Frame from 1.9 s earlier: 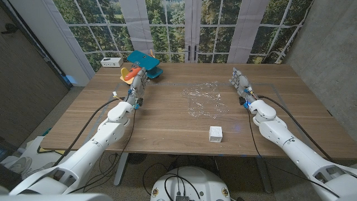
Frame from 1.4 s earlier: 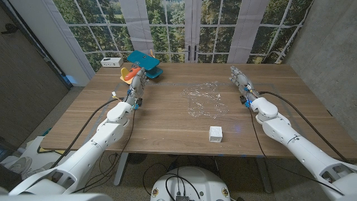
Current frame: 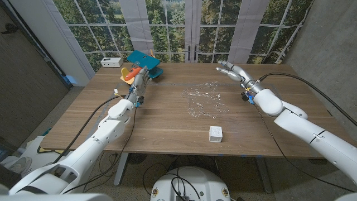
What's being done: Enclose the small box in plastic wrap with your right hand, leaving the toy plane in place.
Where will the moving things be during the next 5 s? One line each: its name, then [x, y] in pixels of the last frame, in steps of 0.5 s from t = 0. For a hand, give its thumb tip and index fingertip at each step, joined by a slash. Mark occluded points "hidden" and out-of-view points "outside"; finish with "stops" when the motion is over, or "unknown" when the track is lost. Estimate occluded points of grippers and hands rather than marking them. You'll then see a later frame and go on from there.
left hand: [144, 71]/[146, 66] [145, 71]/[147, 65] [146, 71]/[148, 65] [146, 72]/[148, 66] [146, 73]/[149, 67] [146, 75]/[149, 68] [147, 77]/[150, 69] [147, 77]/[151, 69] stops
right hand: [216, 69]/[219, 61] [211, 69]/[212, 61] [205, 72]/[206, 60] [199, 75]/[199, 62] [194, 81]/[192, 67] [191, 90]/[188, 75] [192, 101]/[186, 82] [195, 110]/[189, 87] [198, 120]/[192, 96] [202, 128]/[197, 104] [205, 132]/[201, 110]

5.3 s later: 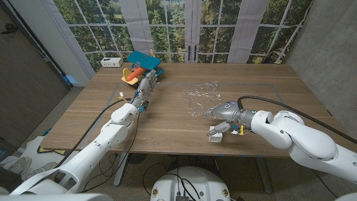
small white box: [216, 134] [216, 134] [216, 134] [216, 133] [215, 131] [214, 130] [212, 121] [210, 112] [209, 103] [207, 95] [205, 88]
right hand: [208, 135]/[204, 113] [211, 138]/[209, 119] [215, 140]/[212, 123] [218, 138]/[213, 124] [216, 136]/[212, 122] [215, 133]/[212, 119] [214, 125]/[211, 111] [212, 116]/[209, 102] [210, 108]/[209, 93] [208, 100]/[207, 86] [207, 93]/[206, 79]

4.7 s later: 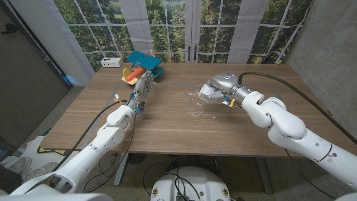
small white box: [206, 93] [205, 85] [204, 82] [204, 82] [204, 85] [204, 88] [205, 91] [207, 92] stops
right hand: [208, 97]/[206, 84] [206, 90]/[205, 77] [204, 85]/[204, 74] [204, 85]/[205, 74] [203, 88]/[205, 78] [203, 91]/[205, 81] [204, 94]/[206, 83] [206, 95]/[207, 85] [207, 96]/[207, 86] [206, 96]/[207, 86] [205, 95]/[206, 86]

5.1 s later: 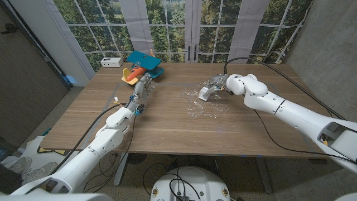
right hand: [204, 94]/[206, 85] [203, 93]/[207, 85] [203, 89]/[208, 82] [204, 83]/[209, 77] [207, 79]/[209, 74] [208, 79]/[210, 75] [210, 80]/[212, 76] [212, 81]/[214, 78] [213, 81]/[215, 79] [213, 82]/[215, 79] [211, 83]/[213, 80]

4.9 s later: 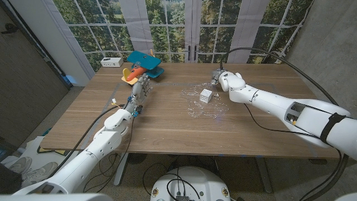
left hand: [141, 83]/[145, 74] [142, 83]/[146, 73] [145, 82]/[149, 72] [147, 81]/[151, 72] [148, 81]/[152, 71] stops
right hand: [211, 84]/[213, 80] [210, 82]/[213, 79] [209, 83]/[213, 78] [208, 83]/[212, 79] [207, 85]/[211, 80] [207, 88]/[210, 82] [207, 94]/[208, 86] [201, 100]/[204, 89] [199, 102]/[202, 89] [200, 98]/[204, 89] [201, 94]/[205, 87]

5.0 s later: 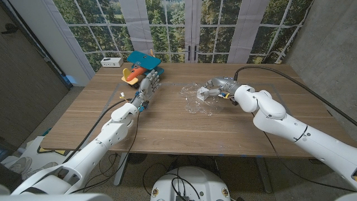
right hand: [201, 94]/[205, 87] [199, 97]/[200, 89] [197, 103]/[197, 92] [194, 105]/[194, 96] [191, 108]/[192, 99] [191, 110]/[191, 101] [191, 112]/[191, 104] [192, 113]/[191, 106] [194, 112]/[192, 107] [194, 107]/[193, 102] [195, 101]/[194, 95]

